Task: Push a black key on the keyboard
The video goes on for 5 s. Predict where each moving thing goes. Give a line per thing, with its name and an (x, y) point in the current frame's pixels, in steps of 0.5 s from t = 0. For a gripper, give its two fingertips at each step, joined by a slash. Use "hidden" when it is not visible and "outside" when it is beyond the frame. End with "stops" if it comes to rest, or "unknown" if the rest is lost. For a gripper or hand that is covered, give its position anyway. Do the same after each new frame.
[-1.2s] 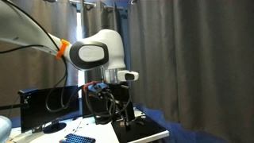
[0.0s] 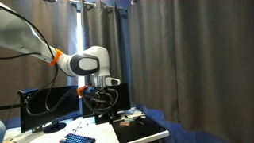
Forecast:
gripper: (111, 123)/(98, 119) (89, 116)/(76, 116) (89, 116)/(75, 116) (86, 117)/(73, 117) (81, 122)/(69, 122) (81, 123)/(69, 123) (82, 124)/(71, 124) (83, 128)/(77, 128) (82, 131)/(82, 131) (83, 133)/(83, 133) (84, 134)/(84, 134)

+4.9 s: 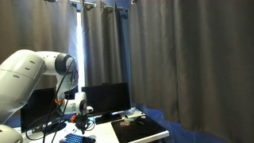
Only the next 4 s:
gripper: (84, 133)/(84, 133) (84, 135)/(84, 135) (83, 136)/(83, 136) (83, 136)/(83, 136) (84, 134)/(84, 134) (87, 130)/(82, 130) (89, 123)/(79, 124) (89, 116)/(79, 116) (88, 112)/(78, 113)

